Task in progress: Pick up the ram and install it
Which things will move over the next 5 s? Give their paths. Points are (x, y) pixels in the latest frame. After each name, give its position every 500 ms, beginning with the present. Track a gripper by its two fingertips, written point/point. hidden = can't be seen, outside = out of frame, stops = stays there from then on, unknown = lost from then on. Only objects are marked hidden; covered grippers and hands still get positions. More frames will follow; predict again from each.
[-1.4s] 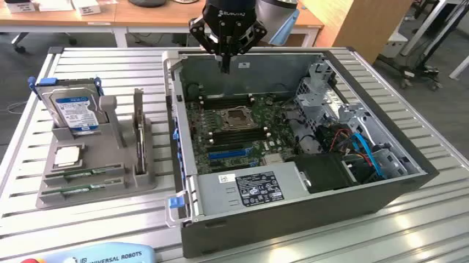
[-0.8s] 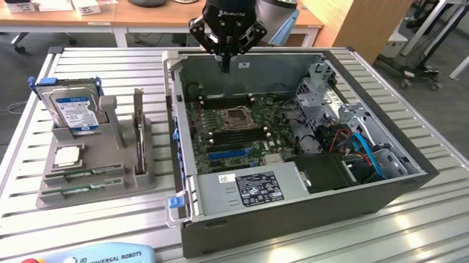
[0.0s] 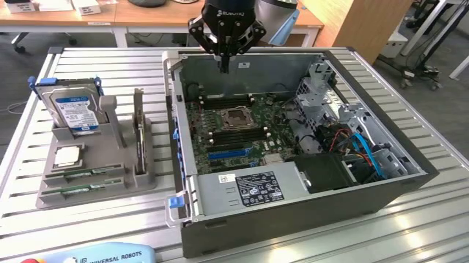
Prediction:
gripper: (223, 70)/(223, 70) (219, 70)/(219, 70) (212, 71)/(212, 71) (203, 71)/(203, 71) (194, 72)/(194, 72) (185, 72)/(185, 72) (176, 72)/(176, 72) (167, 73)/(167, 73) (159, 73)/(159, 73) (150, 74)/(150, 74) (139, 74)/(139, 74)

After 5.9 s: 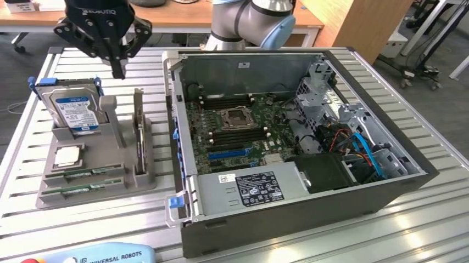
gripper: (121, 75)/(121, 75) (109, 76)/(109, 76) (98, 76)/(98, 76) (89, 76)/(89, 76) (79, 77)/(79, 77) (76, 77)/(76, 77) (76, 77)/(75, 77) (76, 77)/(75, 77) (75, 77)/(75, 77) (75, 80)/(75, 80) (74, 82)/(74, 82)

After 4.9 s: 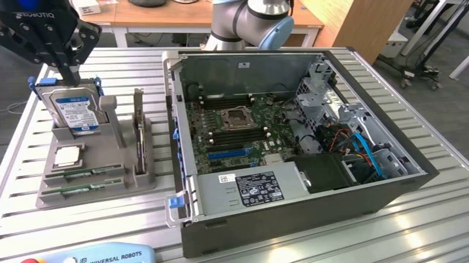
gripper: (74, 82)/(74, 82) (73, 85)/(73, 85) (73, 87)/(73, 87) (72, 89)/(72, 89) stops

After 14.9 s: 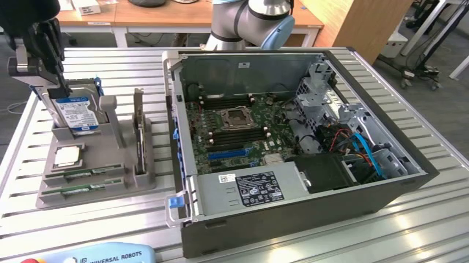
gripper: (61, 95)/(61, 95) (61, 95)/(61, 95) (61, 95)/(61, 95) (62, 95)/(61, 96) (63, 91)/(60, 100) (63, 91)/(60, 100) (64, 94)/(62, 103) (65, 97)/(63, 106) (67, 100)/(65, 109) (68, 102)/(66, 111) (70, 105)/(68, 114)

